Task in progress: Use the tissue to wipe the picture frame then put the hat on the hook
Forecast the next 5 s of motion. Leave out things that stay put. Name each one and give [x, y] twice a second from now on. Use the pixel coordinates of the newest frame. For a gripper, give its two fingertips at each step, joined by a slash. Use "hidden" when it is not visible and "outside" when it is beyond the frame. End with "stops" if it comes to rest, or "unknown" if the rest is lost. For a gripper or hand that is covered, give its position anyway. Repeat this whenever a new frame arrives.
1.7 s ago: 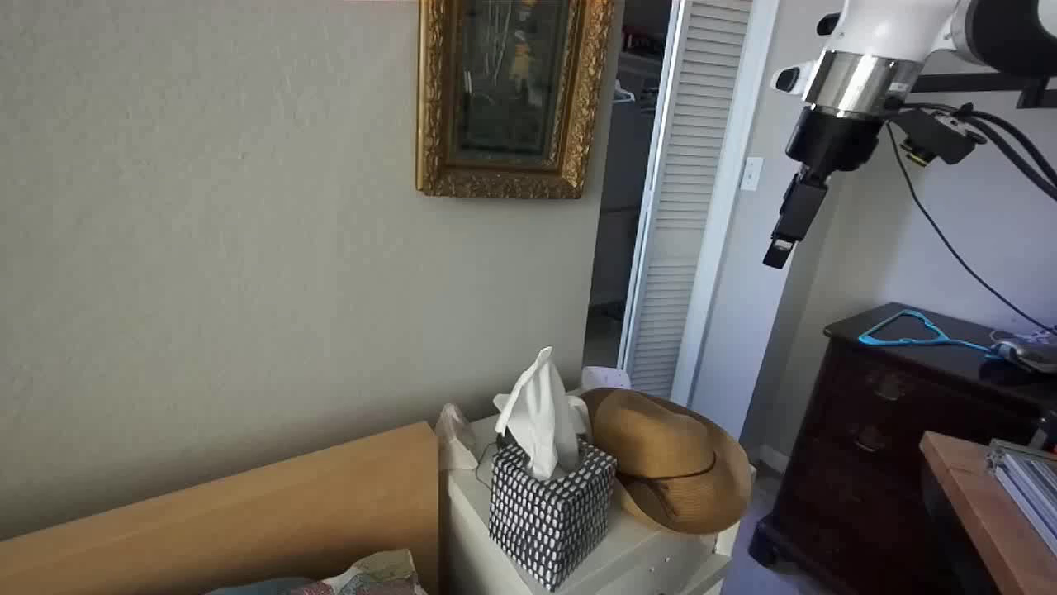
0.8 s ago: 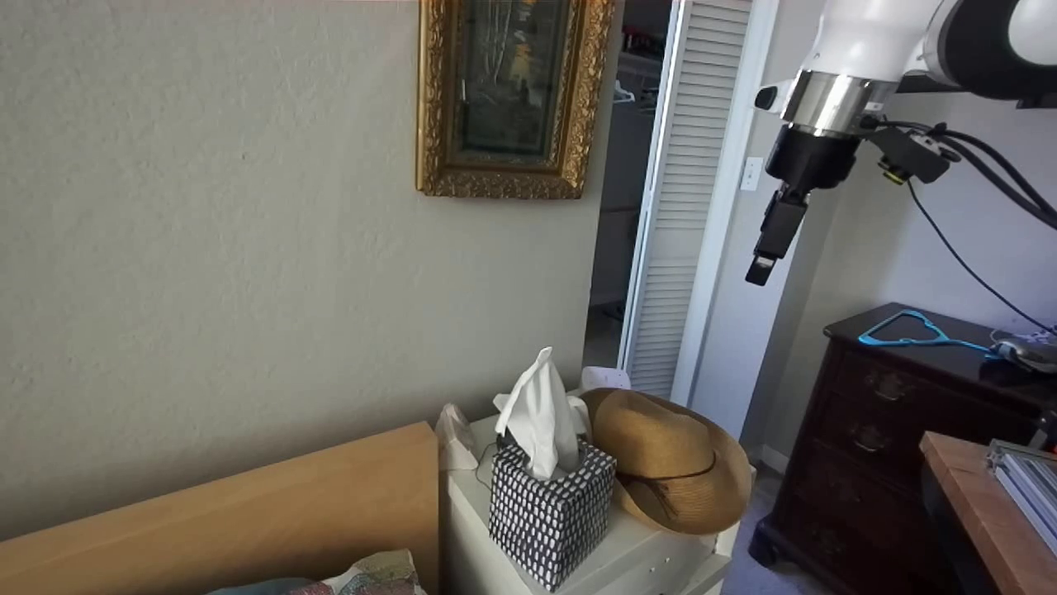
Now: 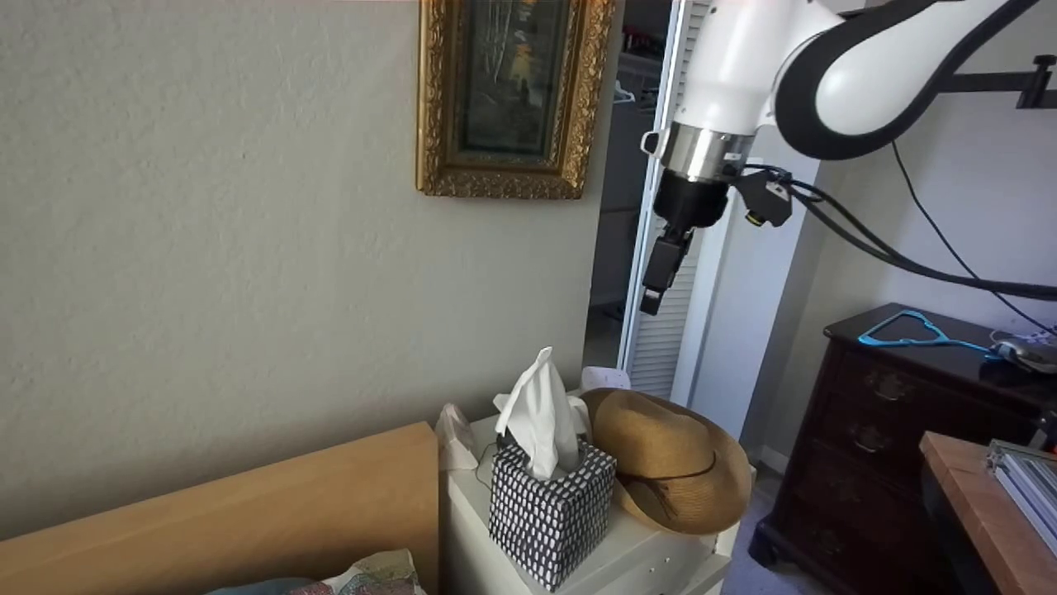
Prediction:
loose white tissue: [543, 415] [543, 415] [543, 415] [543, 415] [543, 415] [542, 416] [541, 416] [541, 415] [540, 414] [545, 403] [565, 396]
gripper: [664, 285]/[650, 310] [612, 306]/[593, 333] [589, 339]/[566, 365] [583, 351]/[560, 378] [587, 361]/[564, 388] [600, 397]/[579, 427] [592, 406]/[571, 438] [584, 418]/[570, 442] [578, 429]/[575, 435] [577, 421]/[577, 422] [596, 394]/[596, 395]

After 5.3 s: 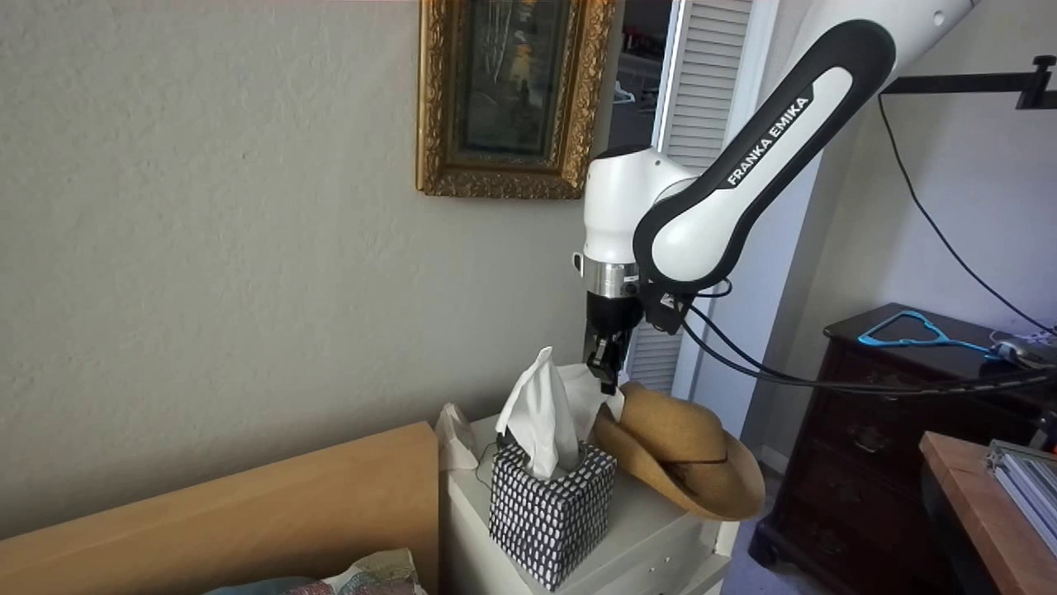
loose white tissue: [580, 398] [590, 397] [600, 366] [611, 321] [604, 269] [576, 210] [570, 212] [570, 208] [560, 178] [550, 178] [548, 185]
gripper: [609, 390]/[608, 392] [618, 388]/[617, 388] [622, 354]/[621, 355] [636, 316]/[635, 316] [630, 258]/[630, 258] [603, 191]/[603, 191] [596, 202]/[595, 202] [595, 191]/[594, 191] [578, 156]/[578, 156] [558, 152]/[558, 152] [555, 163]/[555, 163]

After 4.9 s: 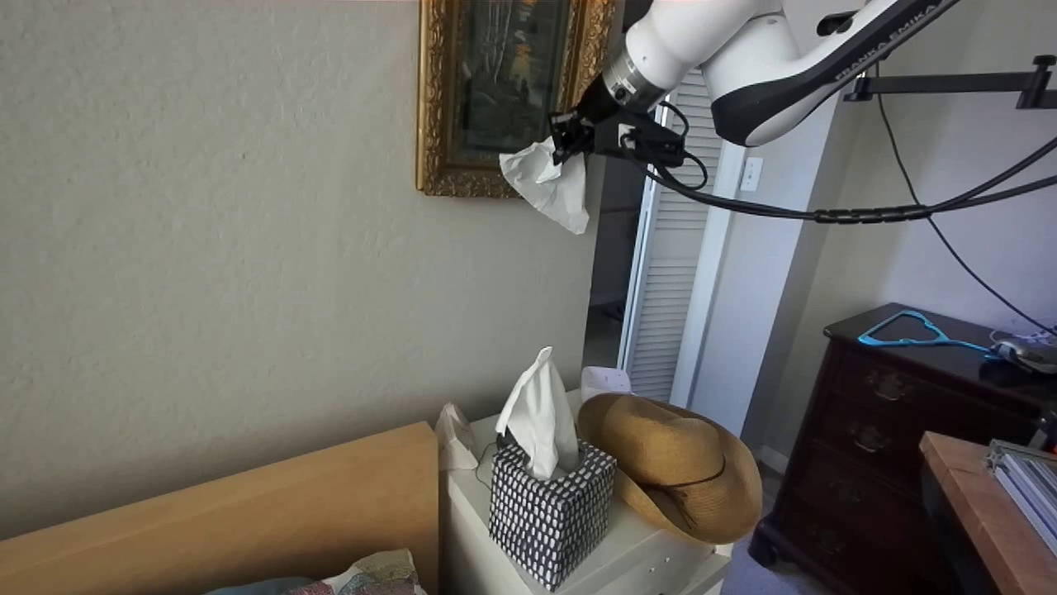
loose white tissue: [548, 183] [542, 193] [512, 194] [482, 195] [492, 212] [505, 212] [513, 208] [521, 205] [501, 206] [479, 206] [476, 207]
gripper: [555, 160]/[555, 160] [542, 177]/[541, 176] [511, 177]/[510, 177] [488, 170]/[488, 170] [500, 188]/[500, 188] [517, 189]/[516, 189] [535, 186]/[534, 186] [535, 186]/[534, 186] [509, 183]/[508, 183] [480, 177]/[480, 177] [496, 183]/[495, 183]

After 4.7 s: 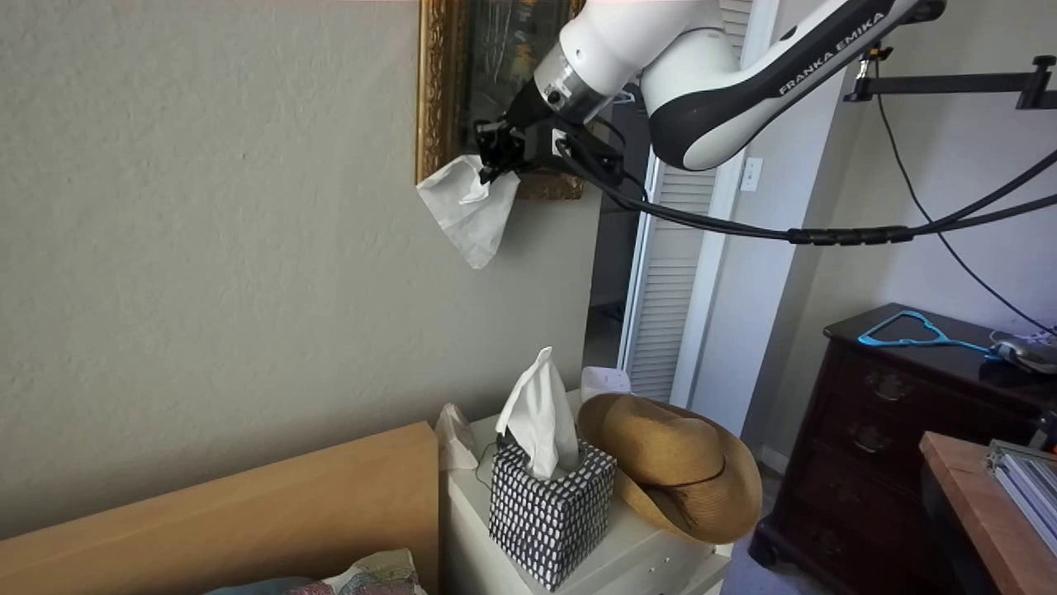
loose white tissue: [469, 207] [481, 207] [494, 208] [503, 212] [499, 229] [569, 268] [586, 328] [572, 376] [537, 395] [523, 405] [513, 412]
gripper: [483, 179]/[482, 179] [512, 184]/[511, 184] [518, 185]/[517, 184] [512, 186]/[512, 186] [509, 201]/[508, 201] [589, 241]/[588, 241] [614, 306]/[613, 307] [579, 343]/[578, 343] [542, 357]/[541, 357] [562, 343]/[546, 356] [620, 318]/[596, 349]

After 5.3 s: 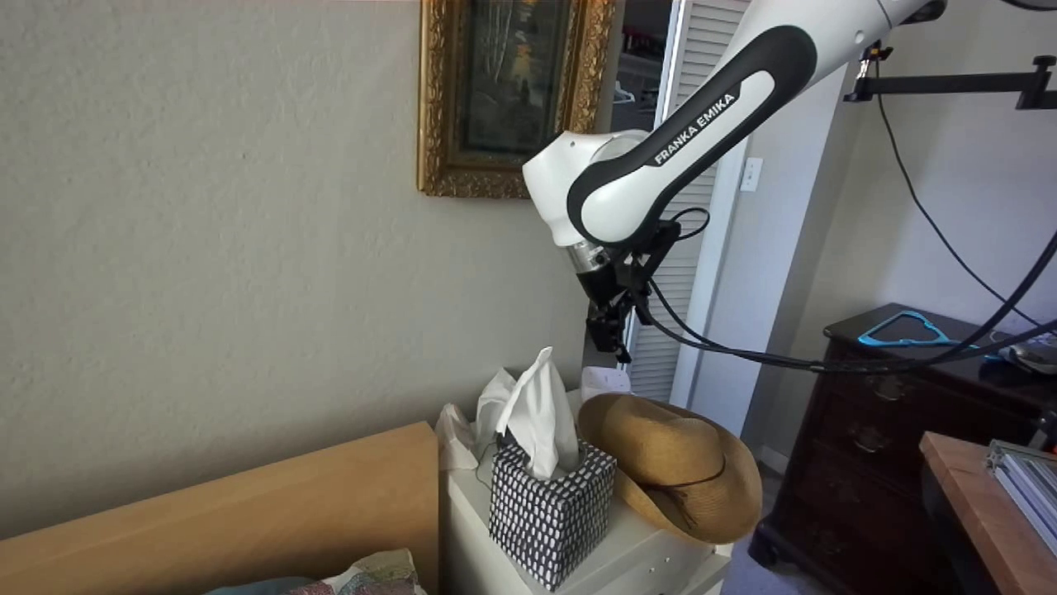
tan straw hat: [671, 466] [671, 466] [671, 466] [671, 466] [671, 466] [671, 466] [671, 466] [671, 466] [672, 463] [692, 443] [684, 403]
gripper: [647, 323]/[626, 359] [669, 330]/[650, 367] [670, 352]/[654, 392] [666, 363]/[652, 404] [660, 374]/[649, 414] [667, 395]/[659, 435] [666, 405]/[662, 445] [667, 423]/[665, 443] [667, 422]/[667, 425] [692, 397]/[691, 400] [712, 390]/[710, 393]

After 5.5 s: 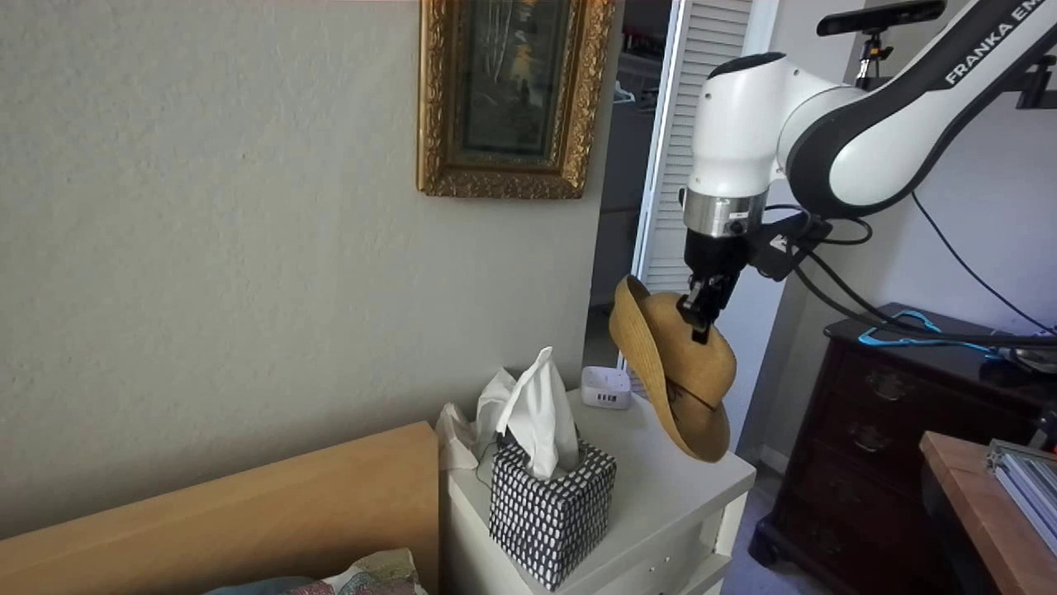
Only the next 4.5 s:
tan straw hat: [674, 365] [682, 327] [691, 289] [684, 263] [646, 154] [637, 51] [629, 3] hidden hidden hidden
gripper: [701, 339]/[699, 341] [696, 289]/[693, 290] [728, 274]/[725, 274] [726, 264]/[723, 264] [686, 151]/[682, 151] [677, 38]/[674, 38] outside outside outside outside

